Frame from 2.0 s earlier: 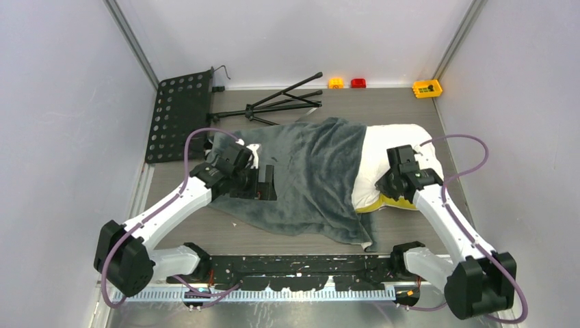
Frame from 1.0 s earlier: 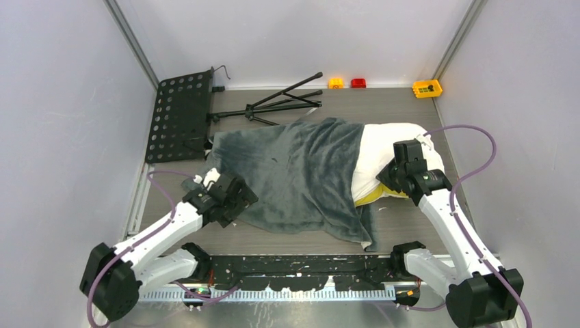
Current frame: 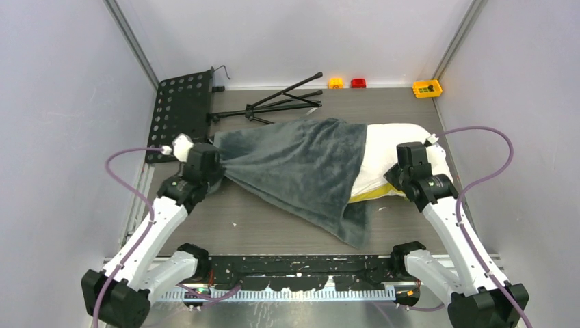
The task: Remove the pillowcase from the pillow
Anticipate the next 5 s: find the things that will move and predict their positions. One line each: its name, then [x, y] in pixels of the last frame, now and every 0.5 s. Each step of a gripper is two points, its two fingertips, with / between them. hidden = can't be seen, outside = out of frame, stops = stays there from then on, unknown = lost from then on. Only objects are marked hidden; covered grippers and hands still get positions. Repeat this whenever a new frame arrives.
grey plush pillowcase: [301, 170] [281, 171] [280, 175] [285, 179] [284, 179] [284, 179] [283, 179] [282, 179] [267, 177] [253, 179] [254, 179]
white pillow with yellow edge: [366, 165] [373, 170] [374, 173] [374, 176] [374, 176] [373, 176] [373, 176] [373, 176] [376, 178] [379, 185] [374, 183]
robot's left gripper: [219, 168]/[219, 167] [193, 164]/[194, 163] [188, 166]/[209, 148] [239, 177]/[260, 168] [256, 201]/[279, 195] [261, 211]/[283, 202] [246, 213]/[266, 198] [254, 218]/[270, 203] [246, 179]/[246, 178] [194, 168]/[194, 168] [199, 164]/[224, 153]
robot's right gripper: [391, 175]/[391, 175] [401, 175]/[401, 175] [388, 160]/[407, 178] [383, 161]/[402, 181] [370, 186]/[386, 206] [372, 196]/[372, 196] [376, 193]/[376, 193] [377, 190]/[377, 190] [381, 189]/[381, 189] [402, 189]/[402, 189] [357, 162]/[377, 173]

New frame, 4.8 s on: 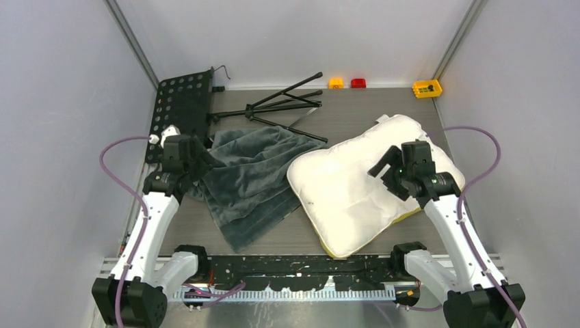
grey plush pillowcase: [254, 179] [254, 179] [254, 179] [256, 179] [259, 179] [258, 173] [256, 145] [256, 138] stops
white pillow with yellow edge: [374, 183] [374, 183] [376, 181] [386, 171] [404, 142] [389, 133] [384, 132] stops
robot's left gripper: [198, 171]/[214, 160] [218, 167]/[246, 167] [224, 179]/[252, 182] [233, 181]/[260, 188] [251, 185]/[275, 195] [259, 179]/[260, 179] [261, 91]/[279, 90] [219, 135]/[247, 134] [198, 155]/[226, 154] [195, 162]/[220, 159] [199, 160]/[224, 159]
robot's right gripper: [370, 172]/[389, 188] [321, 180]/[346, 179] [309, 208]/[333, 198] [336, 178]/[337, 178] [378, 125]/[378, 126] [376, 62]/[398, 76] [389, 91]/[412, 105] [386, 128]/[408, 137] [381, 151]/[407, 156] [382, 153]/[406, 160] [386, 147]/[410, 155]

